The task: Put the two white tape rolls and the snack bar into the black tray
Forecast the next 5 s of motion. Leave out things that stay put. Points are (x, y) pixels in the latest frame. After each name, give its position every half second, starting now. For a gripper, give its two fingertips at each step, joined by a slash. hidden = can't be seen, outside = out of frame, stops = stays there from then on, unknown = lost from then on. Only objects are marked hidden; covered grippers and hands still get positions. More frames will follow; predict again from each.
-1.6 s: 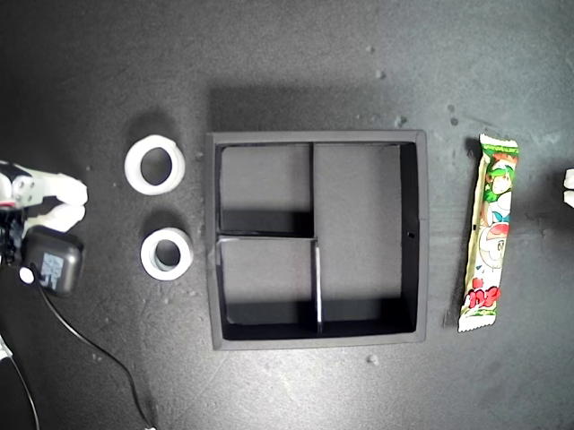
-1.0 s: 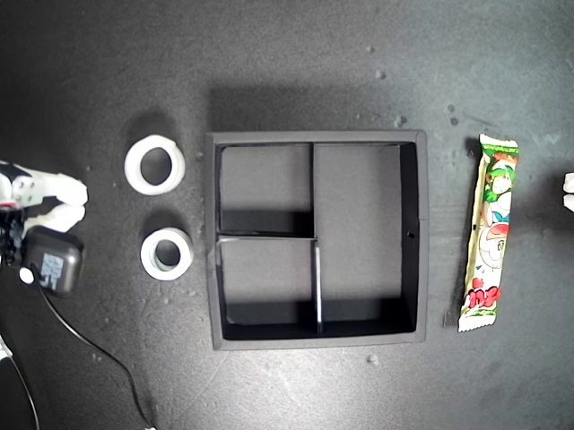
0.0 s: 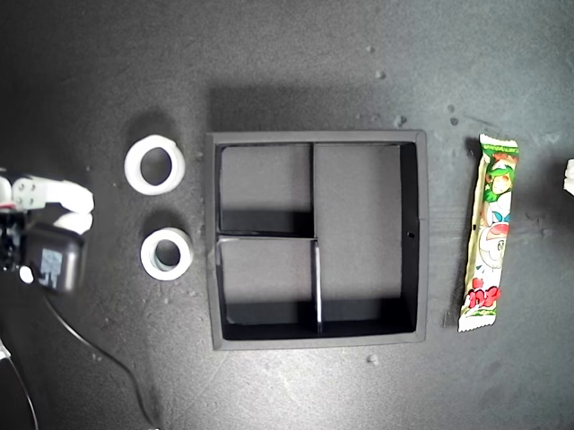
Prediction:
wide white tape roll: (154, 165) (154, 165) (154, 165) (154, 165) (154, 165) (152, 161) (148, 152) (163, 150) (207, 157) (236, 166) (261, 175)
robot's left gripper: (90, 218)/(90, 217) (104, 243)/(104, 242) (100, 201)/(105, 184) (118, 191)/(127, 173) (133, 197)/(144, 181) (145, 193)/(157, 180) (138, 173)/(140, 171) (150, 161)/(152, 158) (195, 177)/(197, 175) (210, 194)/(212, 193) (238, 205)/(241, 203)
robot's right gripper: (569, 182)/(569, 181) (552, 153)/(552, 153) (551, 167)/(551, 167) (549, 183)/(549, 183) (548, 187)/(548, 187) (547, 201)/(547, 201) (559, 211)/(559, 211) (566, 184)/(566, 183) (543, 238)/(521, 220) (504, 258)/(475, 242) (493, 258)/(485, 253)

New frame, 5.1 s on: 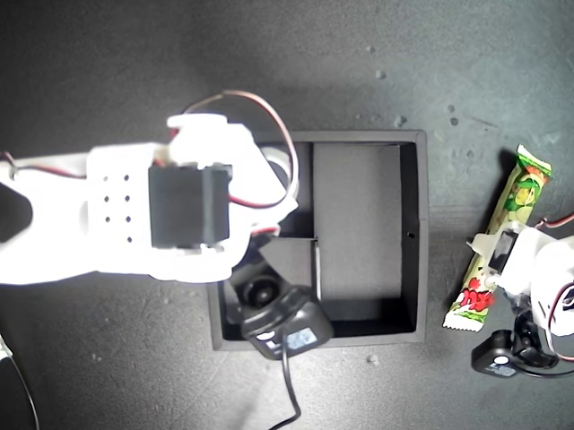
wide white tape roll: (266, 176) (263, 181) (259, 185) stops
small white tape roll: hidden hidden hidden (167, 254) (167, 254) (167, 254) (168, 254) (173, 254) (177, 254) (168, 242) (136, 250)
colorful wrapped snack bar: (500, 239) (462, 246) (425, 253) (392, 257) (381, 254) (369, 251) (360, 249) stops
robot's left gripper: (240, 204)/(242, 203) (224, 220)/(241, 207) (169, 230)/(189, 213) (129, 285)/(145, 270) (148, 292)/(163, 277) (146, 286)/(160, 272) (148, 268)/(161, 253) (146, 272)/(159, 257) (154, 261)/(166, 247) (158, 256)/(163, 251) (123, 264)/(125, 261)
robot's right gripper: (493, 258)/(487, 254) (503, 268)/(497, 264) (452, 275)/(445, 274) (381, 274)/(374, 273) (389, 289)/(364, 288) (435, 306)/(403, 305) (433, 344)/(426, 345) (433, 352)/(432, 352) (436, 367)/(435, 367) (439, 381)/(438, 381) (440, 311)/(440, 311)

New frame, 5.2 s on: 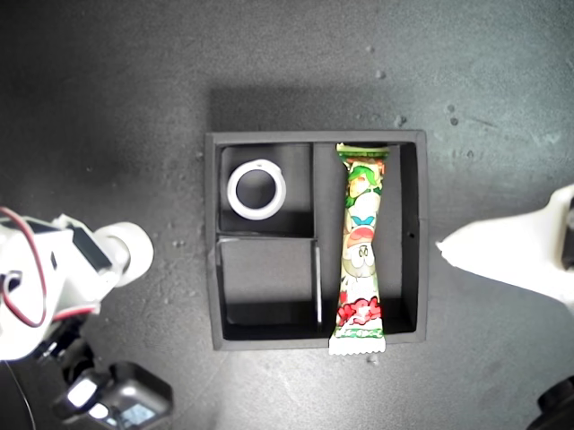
small white tape roll: (121, 254) (197, 281) (266, 290) (262, 287) (258, 284) stops
robot's left gripper: (117, 270)/(119, 267) (183, 294)/(186, 292) (245, 306)/(248, 304) (245, 298)/(248, 297) (247, 304)/(269, 288) (200, 311)/(208, 305) (68, 221)/(68, 220) (75, 212)/(75, 212) (82, 218)/(82, 217) (77, 223)/(77, 223) (75, 226)/(75, 226)
robot's right gripper: (447, 249)/(447, 248) outside outside outside outside outside (556, 200)/(556, 199) (567, 206)/(567, 206) stops

